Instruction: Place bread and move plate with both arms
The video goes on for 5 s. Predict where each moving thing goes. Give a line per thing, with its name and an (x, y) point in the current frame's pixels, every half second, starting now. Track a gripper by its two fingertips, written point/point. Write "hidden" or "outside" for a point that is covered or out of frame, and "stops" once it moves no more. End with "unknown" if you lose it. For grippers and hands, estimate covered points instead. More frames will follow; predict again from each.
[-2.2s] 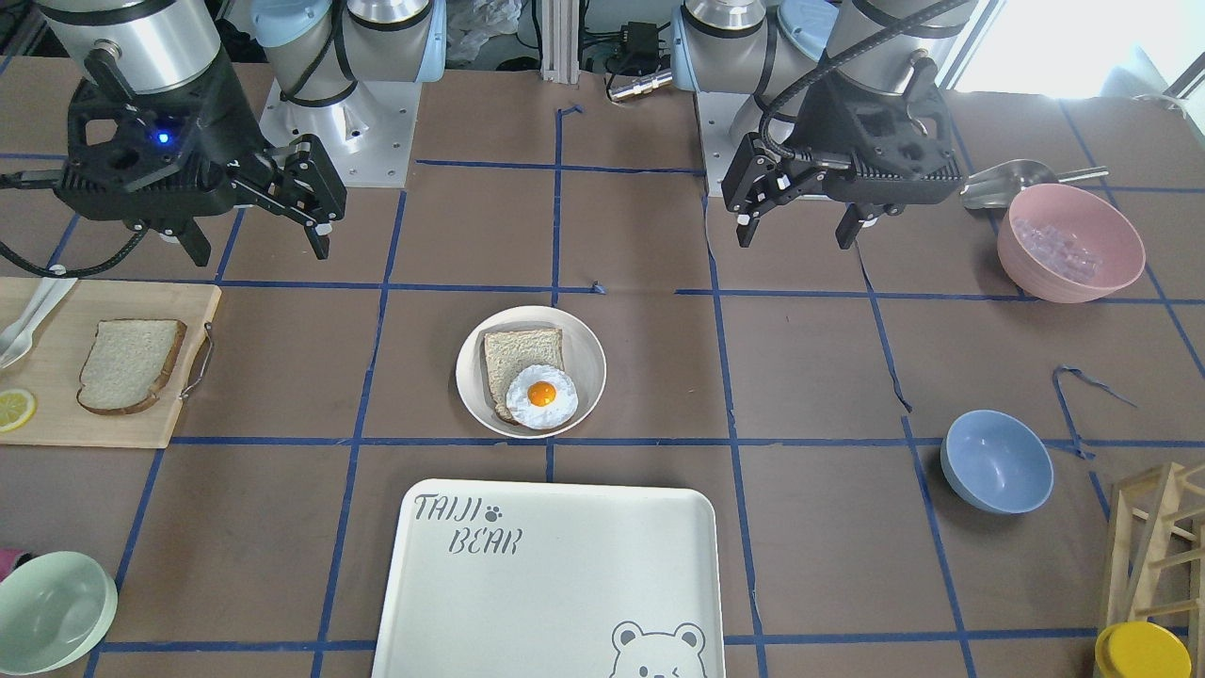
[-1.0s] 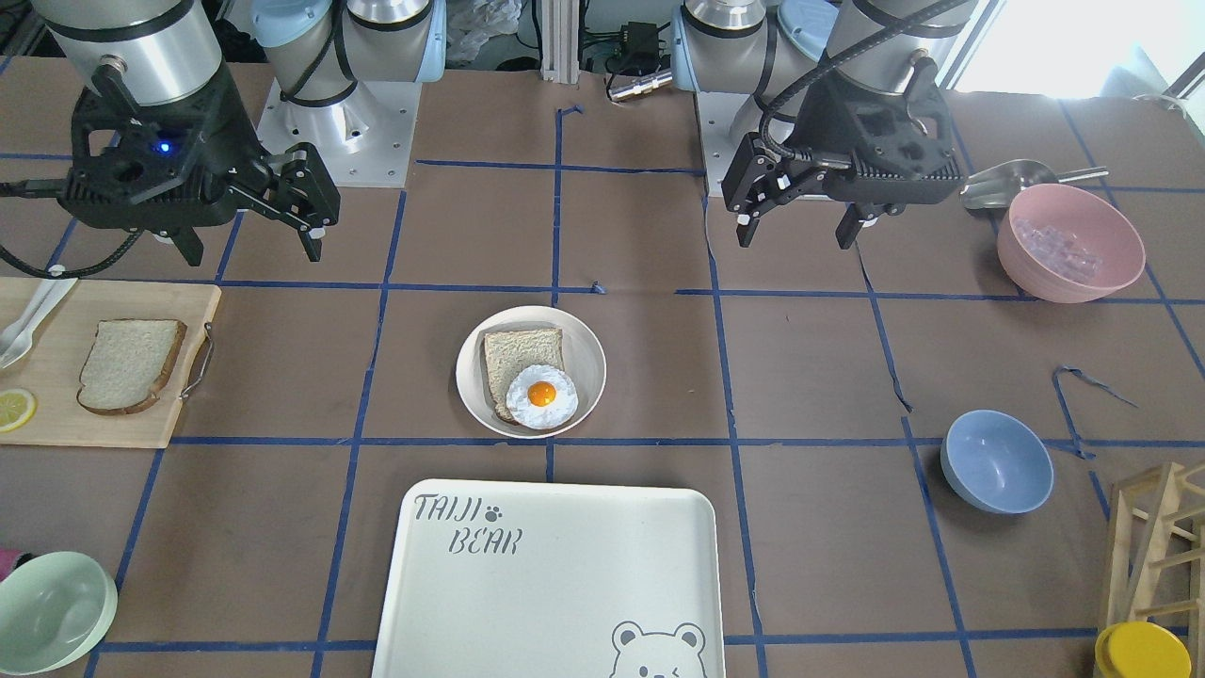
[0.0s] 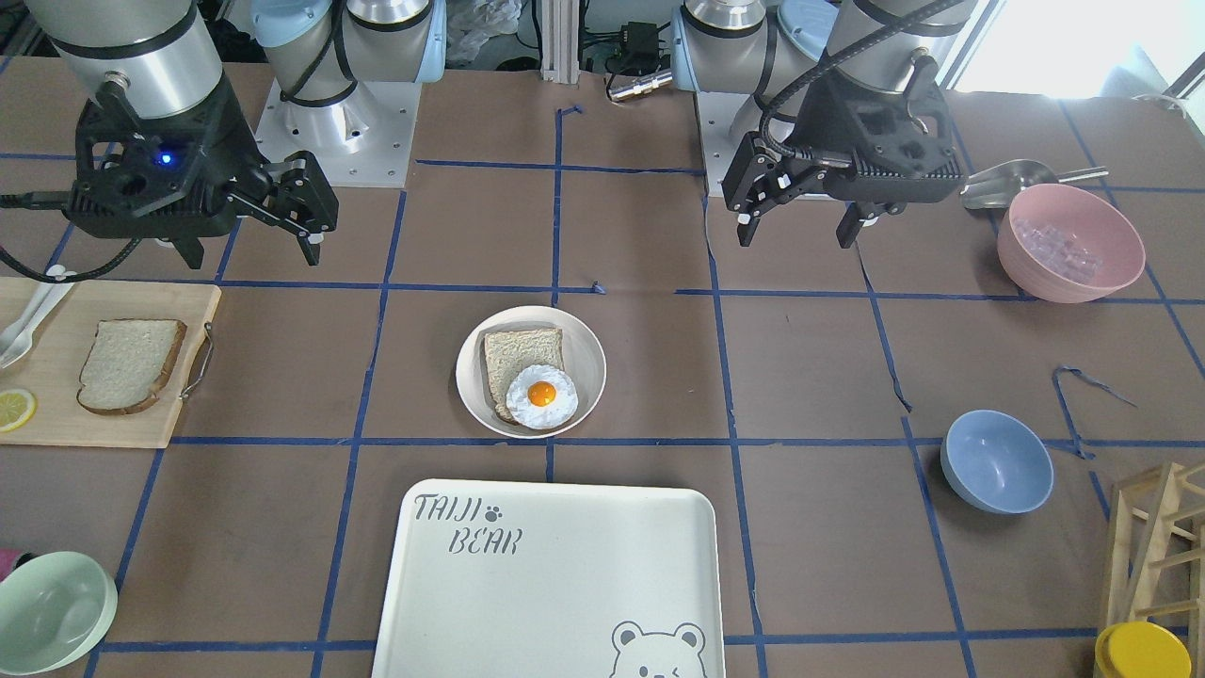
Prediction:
robot's right gripper: (312, 258)/(206, 260) (317, 256)/(211, 259) (295, 267)/(189, 267) (181, 316)/(90, 300) (175, 352)/(98, 336) (188, 364)/(114, 353) (181, 363)/(117, 353) (183, 364)/(123, 355) (169, 361)/(121, 354) (156, 357)/(131, 353) (140, 349)/(131, 348)

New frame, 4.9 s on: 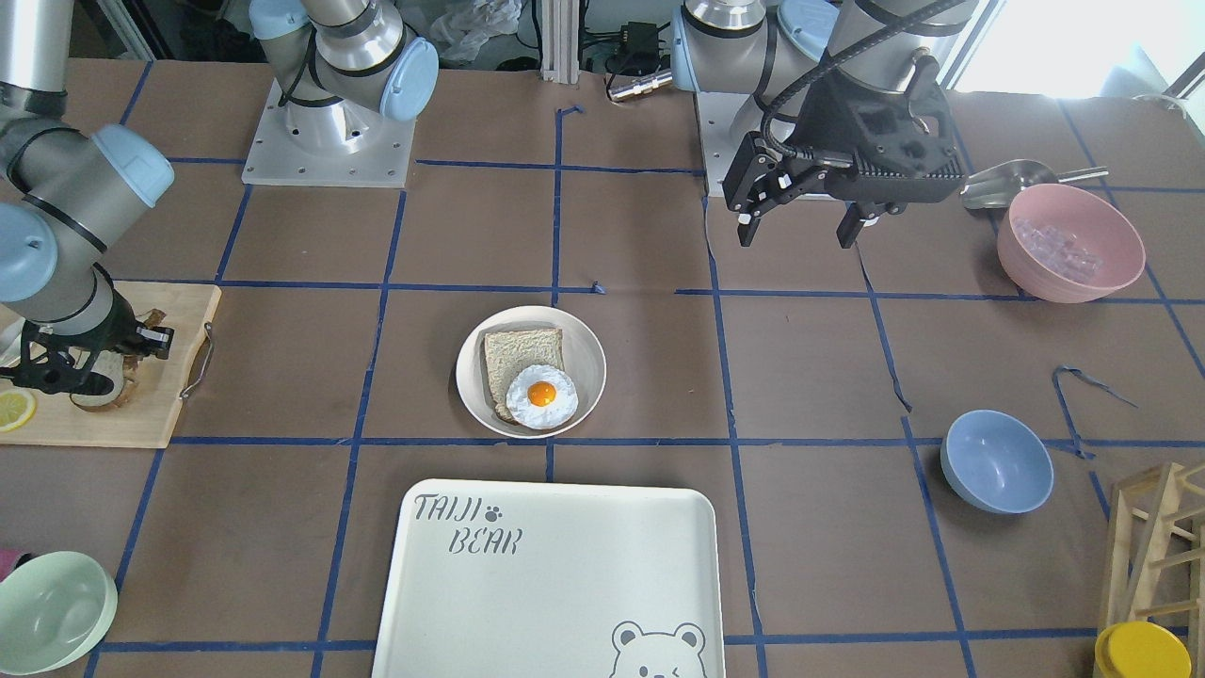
bread slice with brown crust: (111, 365) (109, 364) (152, 369) (355, 367) (470, 364) (482, 362) (489, 363) (491, 366) (493, 369) (505, 370) (518, 371)
robot's right gripper: (142, 352)/(134, 350) (131, 340)/(121, 338) (183, 340)/(176, 339) (393, 333)/(386, 331) (504, 328)/(497, 326) (502, 329)/(495, 326) (499, 329)/(492, 326) (502, 329)/(496, 327) (505, 337)/(498, 334) (526, 346)/(487, 330) (540, 341)/(489, 321)

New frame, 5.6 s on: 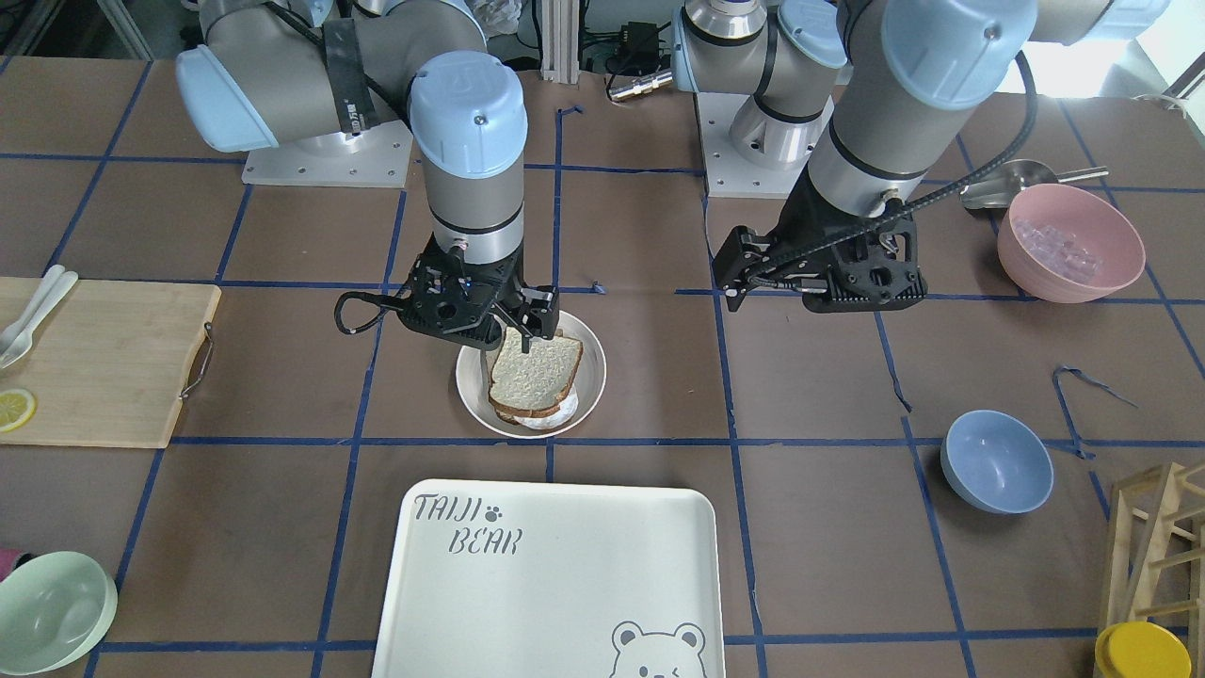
bread slice with brown crust: (535, 373) (534, 372) (533, 372) (533, 371) (535, 381) (538, 395) (547, 443) (555, 509) (561, 573) (560, 580) (560, 587)
round white plate: (531, 371) (531, 371) (531, 371) (531, 371) (534, 380) (538, 391) (547, 439) (556, 504) (563, 567) (562, 573) (561, 578)
pale square bread slice: (525, 369) (525, 369) (525, 369) (525, 369) (527, 378) (530, 390) (537, 437) (544, 501) (552, 562) (551, 567) (550, 573)
fried egg: (540, 395) (540, 395) (540, 395) (540, 395) (546, 405) (554, 418) (568, 469) (578, 538) (586, 603) stops
robot's left gripper: (814, 300)/(731, 304) (726, 339)/(656, 351) (659, 355)/(599, 365) (630, 358)/(590, 363) (609, 364)/(606, 365) (608, 374)/(605, 374) (624, 412)/(621, 412) (636, 493)/(633, 493) (643, 541)/(640, 541) (644, 547)/(641, 548) (683, 525)/(628, 536)
robot's right gripper: (523, 345)/(454, 326) (435, 341)/(342, 338) (330, 287)/(224, 307) (342, 239)/(236, 259) (337, 236)/(229, 250) (318, 235)/(207, 241) (325, 236)/(216, 243) stops

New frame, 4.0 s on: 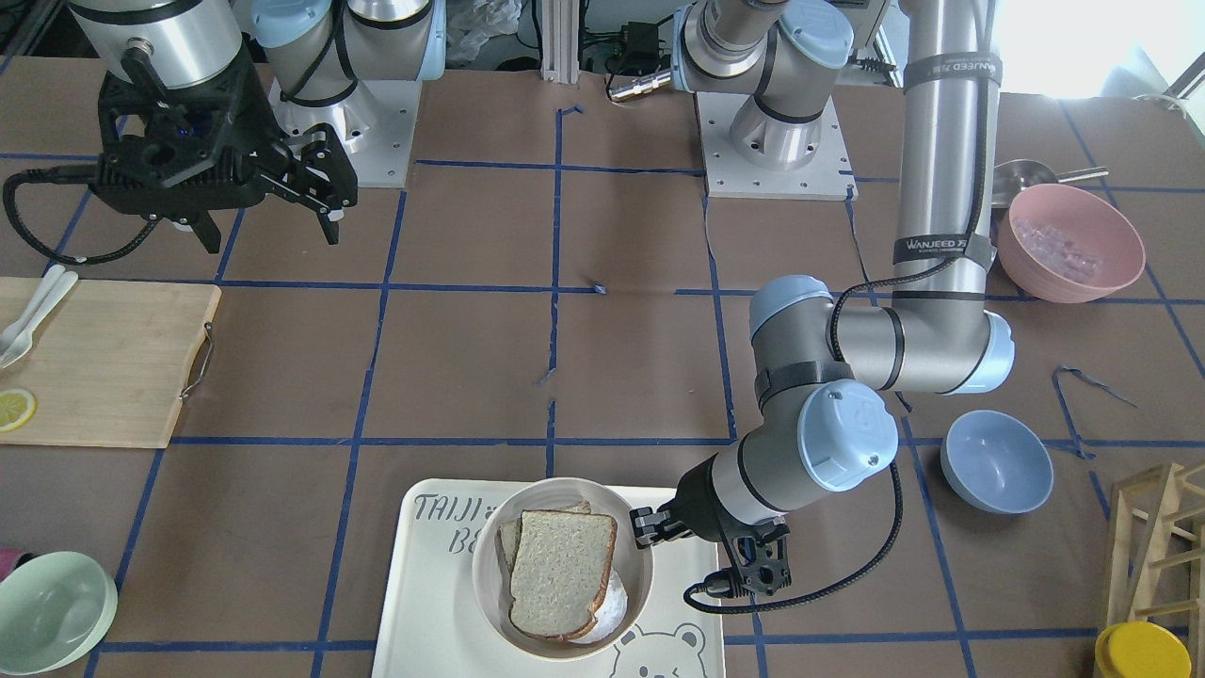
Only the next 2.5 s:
robot's left gripper: (643, 540)/(640, 540) (644, 547)/(641, 548) (678, 531)/(629, 541) (719, 412)/(646, 422) (769, 275)/(688, 280) (826, 232)/(738, 227)

